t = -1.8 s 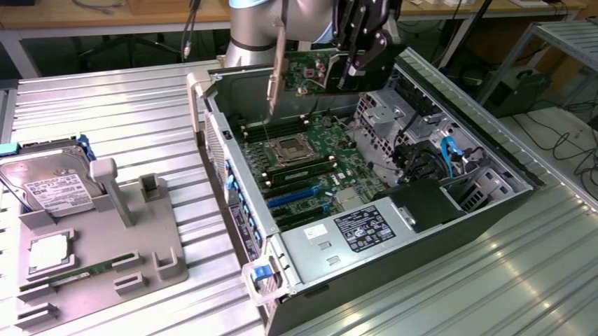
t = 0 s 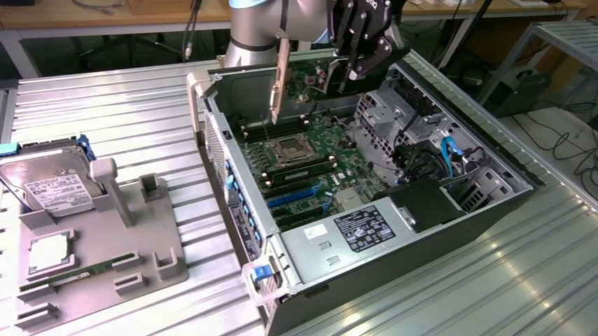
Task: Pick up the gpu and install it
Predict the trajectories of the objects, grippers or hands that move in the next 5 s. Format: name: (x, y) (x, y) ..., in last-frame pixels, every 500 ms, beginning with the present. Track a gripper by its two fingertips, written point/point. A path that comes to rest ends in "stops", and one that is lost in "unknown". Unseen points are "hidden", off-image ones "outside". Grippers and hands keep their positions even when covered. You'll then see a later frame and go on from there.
green graphics card: (328, 77) (328, 79) (327, 81) (327, 83) (326, 85) (326, 86) (326, 88) (325, 89) (325, 91) stops
gripper: (339, 82)/(345, 90) (338, 84)/(345, 92) (338, 85)/(345, 93) (338, 87)/(345, 95) (337, 88)/(344, 96) (337, 91)/(344, 99) (336, 92)/(343, 100) (336, 93)/(343, 101) (335, 95)/(342, 103) stops

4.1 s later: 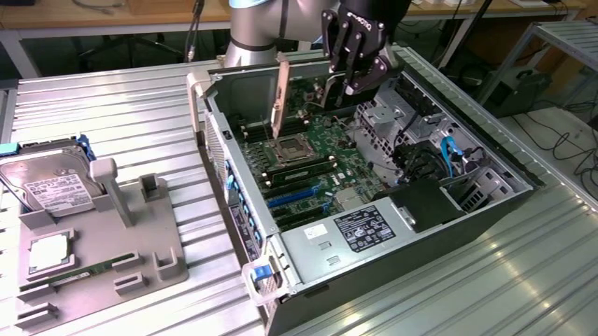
green graphics card: (325, 91) (324, 93) (324, 96) (324, 98) (323, 100) (323, 101) (323, 103) (321, 106) (321, 108) (320, 111) (319, 115)
gripper: (335, 95)/(342, 103) (335, 97)/(342, 105) (334, 98)/(341, 106) (334, 100)/(341, 108) (333, 102)/(340, 110) (333, 103)/(340, 111) (332, 105)/(339, 113) (331, 108)/(338, 116) (331, 110)/(338, 118) (330, 112)/(337, 120) (329, 115)/(336, 123)

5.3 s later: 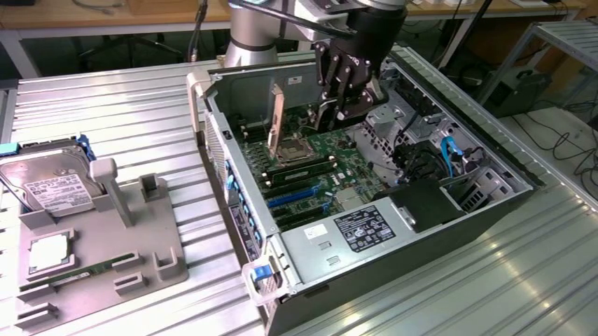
green graphics card: (319, 118) (318, 119) (318, 120) (317, 121) (317, 123) (316, 124) (316, 126) (315, 129) (314, 131) stops
gripper: (328, 118)/(335, 126) (328, 120)/(334, 128) (327, 121)/(333, 129) (327, 122)/(333, 130) (326, 124)/(333, 132) (326, 125)/(332, 133) (326, 126)/(332, 134) (325, 128)/(331, 136) (324, 130)/(330, 138) stops

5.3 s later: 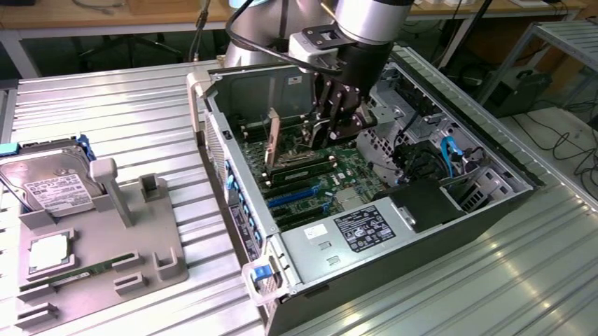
green graphics card: (312, 136) (311, 140) (309, 142) (307, 144) (306, 147) (305, 149) (303, 153) (300, 157) (296, 162) (294, 166) (294, 169)
gripper: (323, 135)/(328, 143) (321, 139)/(327, 147) (320, 142)/(326, 150) (319, 144)/(325, 152) (318, 146)/(324, 154) (315, 150)/(320, 158) (316, 152)/(321, 160) (311, 157)/(316, 164) (306, 161)/(311, 169) (307, 166)/(312, 174) (308, 169)/(312, 177)

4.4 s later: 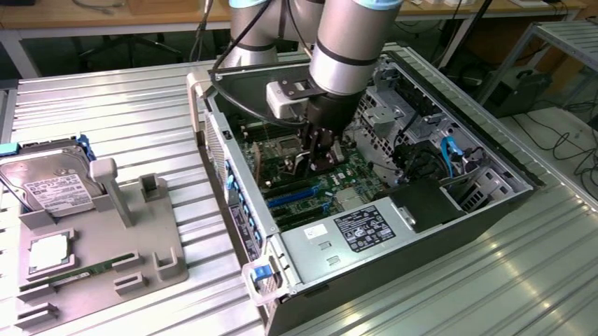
green graphics card: (293, 165) (294, 168) (294, 174) (293, 178) (292, 179) (292, 180) (291, 182) stops
gripper: (307, 164)/(311, 172) (308, 169)/(312, 177) (307, 170)/(312, 179) (307, 176)/(311, 184) (305, 177)/(309, 186) (303, 179)/(307, 187) (302, 180)/(307, 188) (301, 181)/(306, 189) stops

